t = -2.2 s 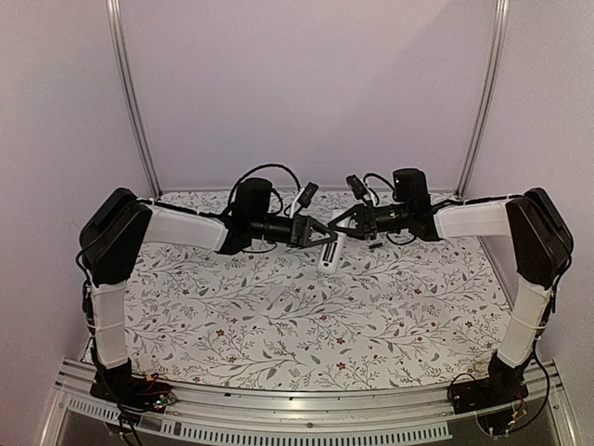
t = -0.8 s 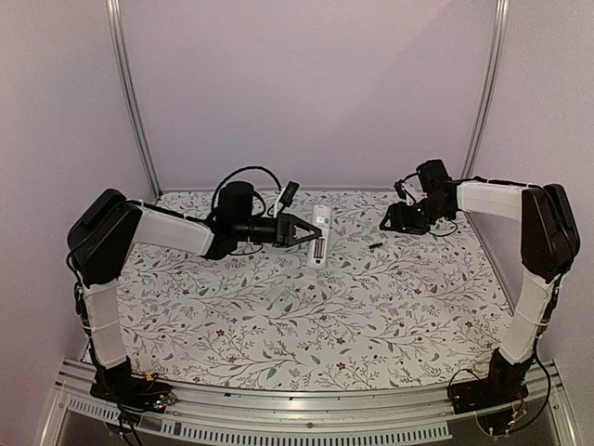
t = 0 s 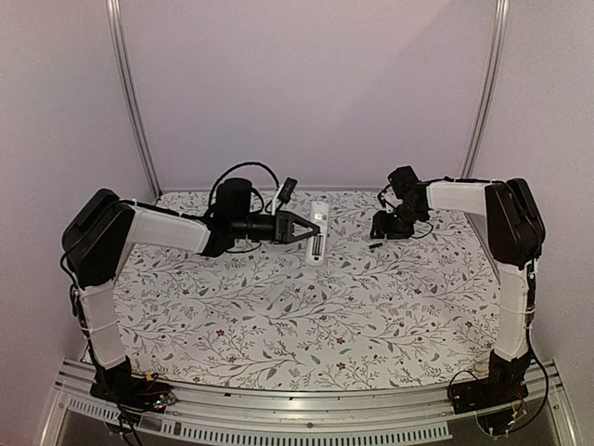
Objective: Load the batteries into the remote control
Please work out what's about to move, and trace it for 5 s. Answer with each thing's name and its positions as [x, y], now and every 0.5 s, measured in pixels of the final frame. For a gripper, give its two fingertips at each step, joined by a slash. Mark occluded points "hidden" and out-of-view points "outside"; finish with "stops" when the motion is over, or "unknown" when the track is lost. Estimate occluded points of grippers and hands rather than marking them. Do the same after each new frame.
white remote control: [317, 233] [316, 235] [315, 235] [314, 233] [297, 233] [289, 238] [282, 243] [296, 253] [315, 263] [338, 262] [368, 254]
small dark battery: [375, 246] [375, 246] hidden hidden hidden hidden hidden [319, 310] stops
robot's left gripper: [315, 230]/[317, 230] [315, 232]/[316, 232] [314, 232]/[316, 232] [311, 230]/[313, 230] [295, 230]/[297, 229] [281, 237]/[283, 237] [281, 239]/[283, 239] [291, 249]/[292, 250] [317, 260]/[317, 262] [322, 263]/[321, 264] [286, 241]/[299, 247]
robot's right gripper: [372, 236]/[388, 237] [368, 246]/[385, 244] [367, 248]/[384, 243] [366, 248]/[380, 244] [342, 280]/[355, 274] [312, 314]/[332, 305] [310, 306]/[336, 295] [332, 239]/[352, 237] [320, 244]/[325, 244] [320, 247]/[321, 246] [363, 226]/[365, 228]

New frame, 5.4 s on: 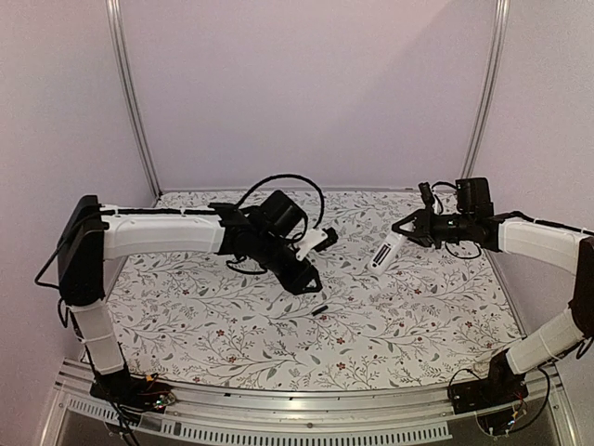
small dark battery: [319, 310] [319, 310] [316, 317] [308, 328] [305, 329] [305, 329] [305, 329] [305, 329] hidden hidden hidden
robot's left gripper: [311, 278]/[320, 290] [314, 305]/[319, 315] [321, 314]/[322, 318] [309, 334]/[308, 336] [310, 313]/[303, 339] [282, 202]/[313, 237] [270, 278]/[311, 261] [292, 325]/[312, 312] [303, 331]/[316, 322] [300, 329]/[311, 322] [303, 330]/[305, 329]
robot's right gripper: [393, 228]/[396, 231] [395, 232]/[398, 235] [397, 232]/[400, 235] [396, 232]/[400, 236] [396, 233]/[399, 236] [397, 232]/[400, 235] [400, 230]/[403, 234] stops

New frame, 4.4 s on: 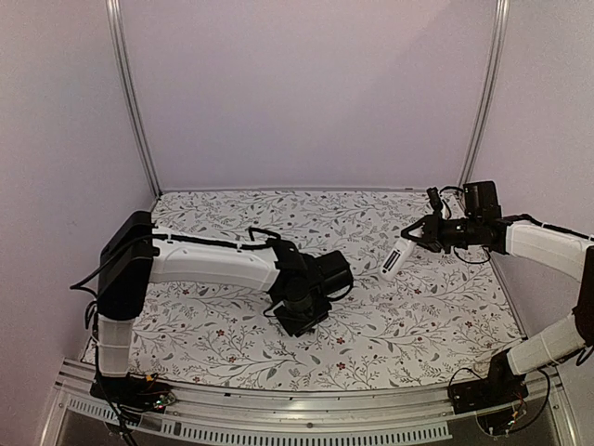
white remote control: [401, 252] [401, 252] [396, 253] [368, 264] [350, 267] [346, 265] [344, 261] stops
small dark battery: hidden hidden hidden [338, 238] hidden hidden [341, 257] [339, 259] stops
robot's left gripper: [302, 329]/[313, 321] [302, 331]/[305, 329] [294, 303]/[297, 303] [328, 239]/[330, 240] [351, 245]/[353, 247] [349, 253]/[351, 254] [343, 258]/[344, 260] [339, 262]/[340, 263] [334, 263]/[342, 272] [331, 263]/[333, 265] [334, 263]/[337, 264]
robot's right gripper: [403, 234]/[407, 237] [403, 234]/[407, 236] [400, 232]/[403, 235] [371, 239]/[372, 243] [349, 248]/[350, 252] [347, 240]/[349, 244] stops

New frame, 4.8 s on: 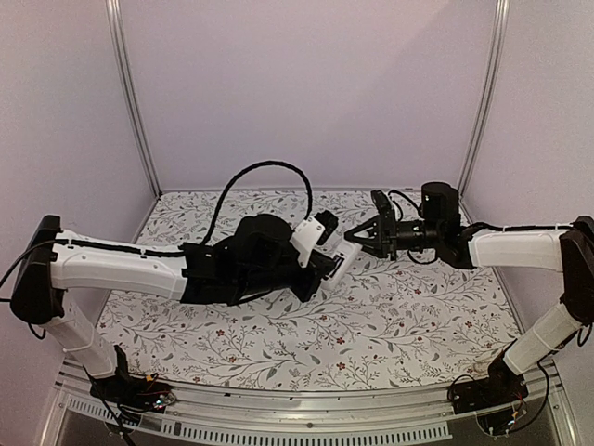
white remote control: [343, 261] [341, 258] [341, 254] [341, 249] [340, 246] [340, 250] [336, 255] [337, 263] [341, 271] stops
small dark battery: [336, 263] [337, 258] [339, 253] [339, 248] [336, 246] [334, 250] [331, 257] [331, 265] [334, 275] hidden hidden
robot's left gripper: [331, 262]/[333, 264] [337, 258]/[339, 260] [337, 251]/[339, 252] [335, 247]/[340, 251] [331, 241]/[342, 249] [325, 241]/[335, 248] [319, 229]/[333, 240] [332, 238]/[339, 245] [327, 269]/[332, 275] [326, 275]/[332, 281] [327, 282]/[328, 283]
robot's right gripper: [346, 237]/[347, 242] [345, 234]/[347, 239] [346, 229]/[347, 234] [348, 224]/[349, 230] [349, 221]/[349, 227] [347, 225]/[347, 231] [344, 232]/[344, 238] [343, 241]/[344, 246] [344, 251]/[345, 255] stops

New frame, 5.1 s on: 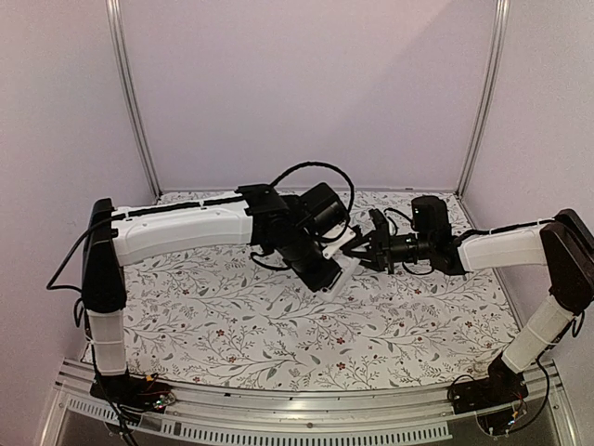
white remote control: [341, 272] [336, 265] [336, 258] [335, 258] [335, 258] [334, 257] [332, 256] [332, 247] stops
small dark battery: hidden [330, 269] hidden hidden hidden [329, 260] [327, 260] [326, 250] stops
robot's left gripper: [326, 281]/[328, 283] [323, 253]/[325, 254] [335, 251]/[337, 252] [332, 254]/[334, 256] [328, 255]/[333, 258] [321, 250]/[334, 260] [280, 233]/[315, 237] [293, 261]/[318, 242] [314, 261]/[333, 241] [322, 256]/[340, 238] [325, 254]/[341, 237]
robot's right gripper: [344, 252]/[346, 257] [342, 242]/[344, 247] [342, 235]/[342, 240] [341, 236]/[342, 241] [341, 236]/[342, 241] [341, 235]/[341, 241] [340, 234]/[341, 239] [344, 224]/[344, 229] stops

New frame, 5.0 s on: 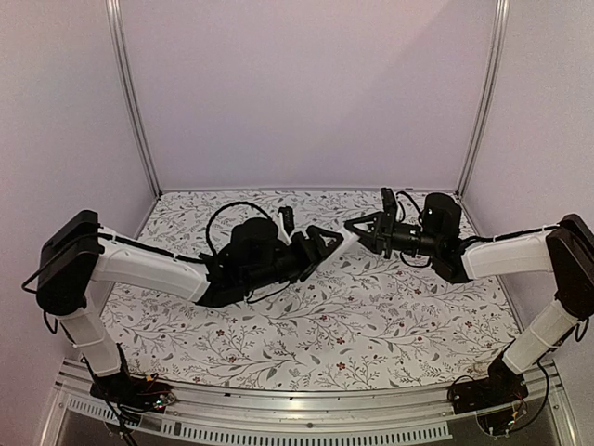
white remote control: [334, 247] [336, 245] [335, 245] [334, 243] [335, 242] [336, 242] [338, 242] [340, 245] [342, 254] [344, 279] [343, 292]
small dark battery: [328, 250] [329, 248] [329, 247] [327, 246] [327, 245] [329, 245] [331, 245] [333, 247] [336, 257] [338, 283] [336, 296]
robot's left gripper: [325, 254]/[341, 237] [329, 253]/[341, 239] [331, 252]/[340, 241] [332, 249]/[338, 240] [330, 251]/[339, 238] [324, 243]/[335, 232] [322, 249]/[329, 243] [319, 248]/[335, 240] [267, 224]/[292, 225] [254, 271]/[276, 280] [257, 279]/[278, 288]
robot's right gripper: [346, 225]/[347, 230] [347, 224]/[348, 229] [347, 222]/[348, 227] [346, 219]/[346, 224] [347, 215]/[346, 221] [346, 217]/[346, 223] [346, 221]/[346, 226] [348, 219]/[348, 224] [354, 233]/[354, 238] [351, 257]/[353, 261] [344, 275]/[346, 279]

